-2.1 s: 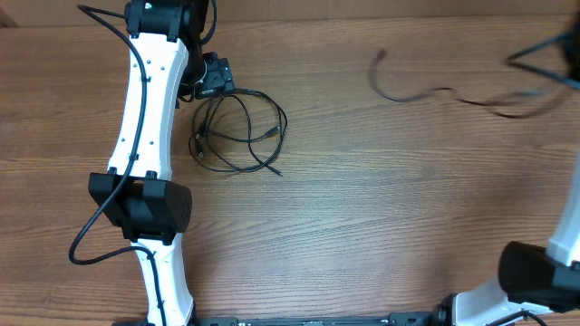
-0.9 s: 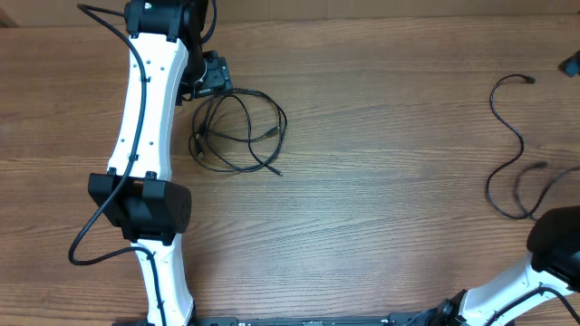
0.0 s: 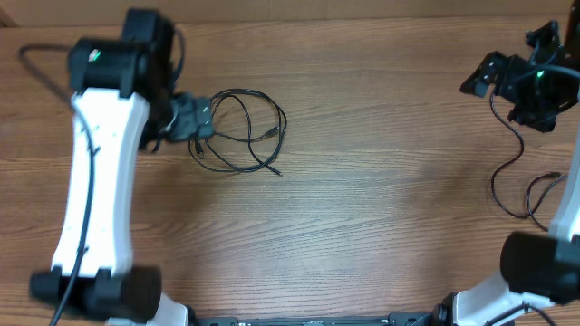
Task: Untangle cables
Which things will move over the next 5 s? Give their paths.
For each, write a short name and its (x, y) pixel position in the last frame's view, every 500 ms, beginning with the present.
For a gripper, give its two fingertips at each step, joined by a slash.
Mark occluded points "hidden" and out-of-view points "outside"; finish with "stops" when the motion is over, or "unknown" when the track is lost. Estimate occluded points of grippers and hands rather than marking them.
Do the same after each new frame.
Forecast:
thin black cable: (241, 134) (241, 134) (248, 133) (260, 110) (272, 95) (282, 91) (293, 87) (290, 80) (296, 72) (361, 76) (465, 98)
black cable with silver USB plug: (237, 130) (237, 130) (243, 130) (260, 107) (275, 91) (286, 84) (298, 78) (292, 69) (278, 62) (263, 78) (248, 101)
robot's left gripper: (147, 149)/(200, 137) (175, 131)/(216, 118) (218, 142)/(228, 139) (289, 87)/(289, 87) (324, 51)/(324, 51) (324, 5)/(324, 5) outside outside outside (234, 61)/(234, 61) (131, 84)/(131, 84)
robot's right gripper: (461, 93)/(505, 116) (426, 129)/(477, 145) (420, 131)/(469, 146) (412, 105)/(458, 115) (375, 116)/(415, 118) (327, 104)/(363, 97) (276, 80)/(310, 58) (268, 63)/(303, 38) (292, 68)/(292, 68) (437, 66)/(437, 66) outside

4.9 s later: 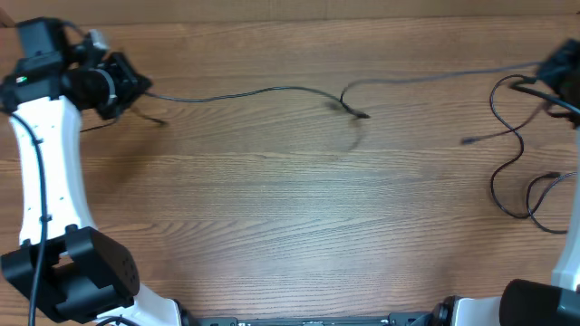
thin black cable: (462, 91) (471, 118) (535, 125) (460, 134) (422, 96) (452, 110) (481, 176) (488, 192) (478, 175) stops
black cable with silver USB plug: (245, 98) (256, 110) (190, 116) (263, 138) (291, 154) (293, 157) (298, 162) stops
robot's left gripper: (147, 84)/(147, 84) (174, 74)/(174, 74) (96, 91)/(96, 91) (234, 91)/(234, 91) (253, 140)/(254, 140) stops
robot's right gripper: (576, 74)/(576, 74) (571, 66)/(571, 66) outside (533, 55)/(533, 55) (495, 65)/(495, 65) outside outside outside (529, 113)/(556, 143) (465, 164)/(489, 195) (473, 192)/(491, 224)

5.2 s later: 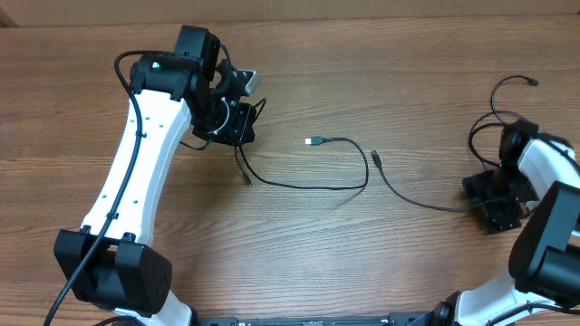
thin black cable: (476, 172) (482, 163) (520, 161) (535, 163) stops
black cable with silver USB plug: (299, 167) (299, 167) (299, 167) (322, 154) (339, 156) (340, 163) (339, 164) (339, 165) (406, 137) (482, 126) (487, 135)
robot's left gripper: (252, 138)/(253, 138) (252, 138)/(253, 138) (252, 138)/(253, 138) (288, 95)/(288, 95) (278, 134)/(300, 140) (211, 125)/(239, 122) (211, 128)/(240, 125) (211, 129)/(239, 126) (211, 130)/(239, 127) (211, 130)/(239, 127) (207, 115)/(247, 111)
robot's right gripper: (470, 202)/(487, 234) (495, 186)/(495, 186) outside (480, 93)/(505, 118) (423, 114)/(462, 129) (368, 144)/(404, 157) (340, 182)/(373, 195) (358, 187)/(358, 187) (428, 124)/(428, 124) outside (485, 75)/(524, 98)

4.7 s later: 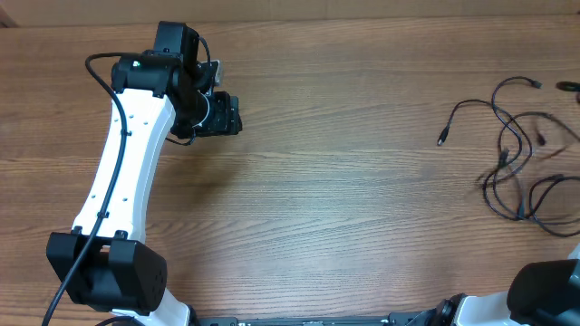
black cable with silver USB plug: (503, 131) (476, 138) stops
robot's left gripper: (210, 130)/(241, 127) (196, 111)/(241, 108) (161, 169)/(211, 158) (147, 172)/(199, 159) (135, 204)/(190, 194) stops
robot's right gripper: outside (429, 84)/(471, 93) (400, 136)/(445, 141) (420, 147)/(470, 152) (437, 155)/(492, 160) (429, 151)/(481, 156) (445, 127)/(502, 128) (419, 170)/(472, 155) (416, 180)/(467, 168) (405, 187)/(453, 177) (406, 187)/(454, 177)

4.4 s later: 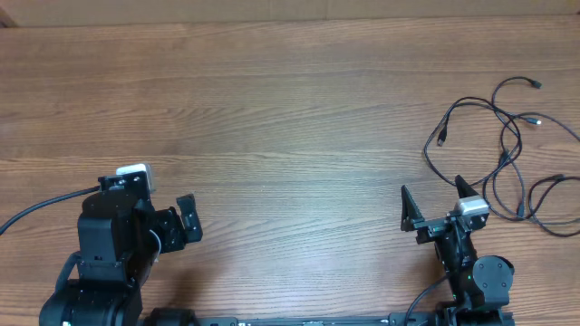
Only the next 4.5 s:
robot's left gripper: (137, 208)/(192, 198) (137, 208)/(192, 198) (137, 208)/(192, 198) (135, 206)/(187, 195) (143, 184)/(193, 180) (157, 185)/(207, 188) (165, 188)/(214, 194) stops

